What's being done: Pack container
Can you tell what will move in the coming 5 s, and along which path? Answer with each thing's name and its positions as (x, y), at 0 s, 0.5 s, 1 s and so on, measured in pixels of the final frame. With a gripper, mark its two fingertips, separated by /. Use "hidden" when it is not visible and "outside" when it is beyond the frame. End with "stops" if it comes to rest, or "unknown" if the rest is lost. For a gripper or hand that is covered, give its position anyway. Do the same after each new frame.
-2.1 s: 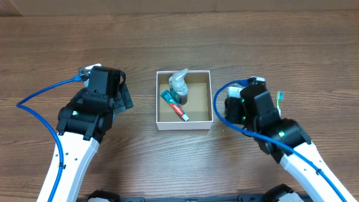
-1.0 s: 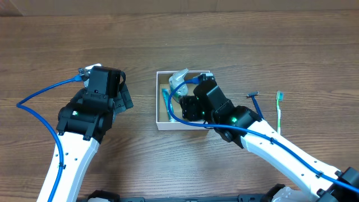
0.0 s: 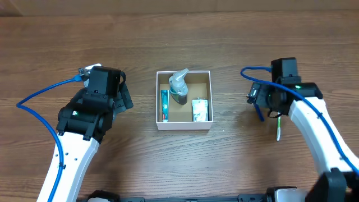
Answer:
blue razor: (256, 105) (256, 105) (256, 105) hidden hidden (245, 98) (200, 93) (192, 101) stops
robot's right gripper: (254, 96)/(281, 104) (240, 116)/(264, 120) (239, 114)/(262, 117) (250, 108)/(260, 110) (255, 112)/(256, 112) (249, 97)/(251, 98) (196, 100)/(197, 100) (190, 100)/(204, 100) (261, 96)/(282, 104) (288, 113)/(305, 127) (274, 106)/(294, 117)

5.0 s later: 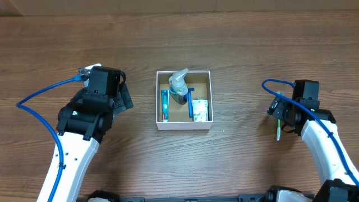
green and white toothbrush: (279, 115) (279, 115) (279, 115) (276, 115) (275, 114) (271, 111) (264, 104) (257, 98) (219, 94) (200, 91) (195, 99)
robot's right gripper: (275, 107)/(295, 117) (265, 114)/(289, 124) (260, 116)/(281, 125) (253, 114)/(273, 122) (260, 105)/(283, 114) (272, 111)/(279, 114) (274, 114)/(277, 115) (265, 106)/(266, 106) (214, 99)/(215, 99) (199, 90)/(200, 89) (194, 94)/(202, 93)

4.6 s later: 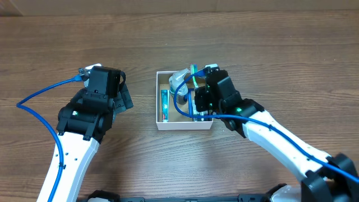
green and white toothbrush: (198, 90) (194, 102) (193, 107) stops
robot's left gripper: (88, 103)/(120, 93) (88, 103)/(120, 93) (88, 103)/(120, 93) (88, 103)/(120, 93) (88, 103)/(120, 93) (88, 103)/(120, 93) (88, 103)/(120, 93) (88, 103)/(120, 93) (88, 103)/(120, 93) (41, 137)/(77, 122) (7, 198)/(39, 184)
robot's right gripper: (197, 91)/(198, 91) (190, 98)/(208, 94) (230, 116)/(260, 105) (253, 144)/(284, 134) (258, 144)/(290, 137) (255, 116)/(288, 106) (244, 117)/(274, 109) (242, 119)/(272, 111) stops

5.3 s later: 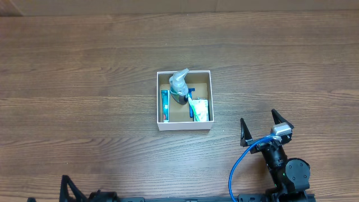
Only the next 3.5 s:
robot's left gripper: (33, 196)/(64, 175) (60, 142)/(89, 128) (96, 113)/(128, 117) (101, 117)/(132, 122) stops

